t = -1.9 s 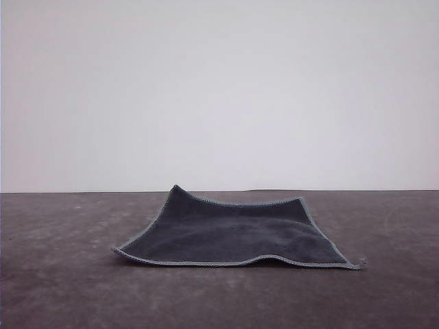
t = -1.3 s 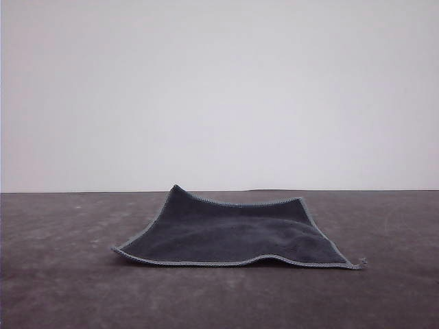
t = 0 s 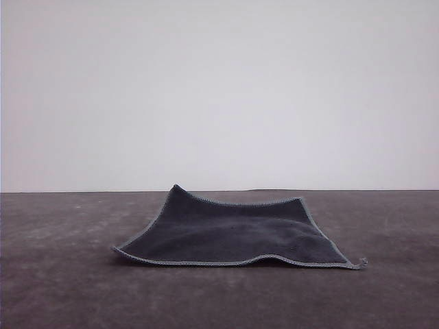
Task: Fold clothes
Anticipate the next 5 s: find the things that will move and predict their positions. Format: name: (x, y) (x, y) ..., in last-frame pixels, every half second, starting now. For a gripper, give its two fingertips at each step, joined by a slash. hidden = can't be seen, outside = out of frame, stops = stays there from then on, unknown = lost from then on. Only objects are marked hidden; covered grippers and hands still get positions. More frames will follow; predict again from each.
grey and purple cloth: (236, 234) (236, 234) (236, 234) (236, 234) (236, 234) (236, 234) (236, 234) (236, 233) (235, 232) (235, 228) (235, 224)
robot's left gripper: outside outside/(13, 86) outside/(25, 80) (38, 142)/(72, 126) (121, 180)/(148, 167) (165, 206)/(187, 196) (186, 216)/(207, 204) (186, 216)/(206, 205) (188, 211)/(189, 211) (184, 198)/(184, 198) (178, 191)/(178, 191)
robot's right gripper: outside (438, 104)/outside (426, 100)/outside (383, 144)/(415, 162) (323, 184)/(348, 202) (316, 197)/(339, 214) (302, 199)/(322, 216) (277, 199)/(286, 208) (282, 208)/(282, 208) (284, 196)/(284, 197) (285, 187)/(285, 188)

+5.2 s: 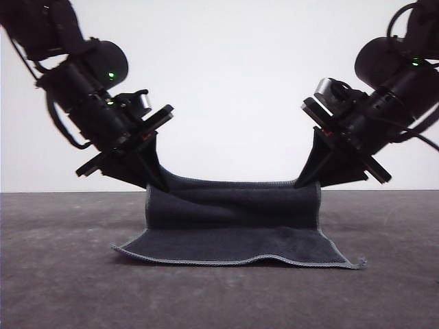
grey and purple cloth: (235, 223) (237, 229) (233, 239) (234, 240) (235, 242) (235, 243) (235, 242) (235, 242) (220, 236) (192, 227) (180, 233)
robot's left gripper: (168, 194)/(168, 194) (162, 216)/(162, 216) (132, 199)/(155, 185) (70, 101)/(96, 88) outside/(22, 76) outside/(18, 71) stops
robot's right gripper: (294, 191)/(294, 191) (306, 204)/(307, 205) (310, 157)/(326, 172) (342, 135)/(363, 152) (351, 165)/(375, 183) (328, 226)/(352, 248) (292, 229)/(314, 251) (311, 244)/(311, 244) (258, 200)/(258, 200) (185, 185)/(185, 186) (138, 197)/(160, 218)

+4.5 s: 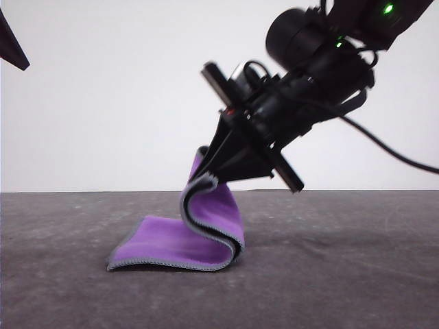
grey and purple cloth: (190, 227) (179, 233) (170, 238) stops
robot's left gripper: outside/(18, 71) outside/(18, 71) outside/(18, 71) outside/(18, 71) outside/(16, 72) (2, 78)/(2, 78) outside outside outside stops
robot's right gripper: (185, 185)/(185, 186) (138, 197)/(160, 218) (211, 142)/(233, 155) (316, 118)/(338, 126) (331, 112)/(353, 122) (342, 116)/(343, 117) (341, 116)/(342, 116) (341, 116)/(342, 116) (341, 116)/(342, 116) (341, 115)/(342, 116) (421, 137)/(422, 137)

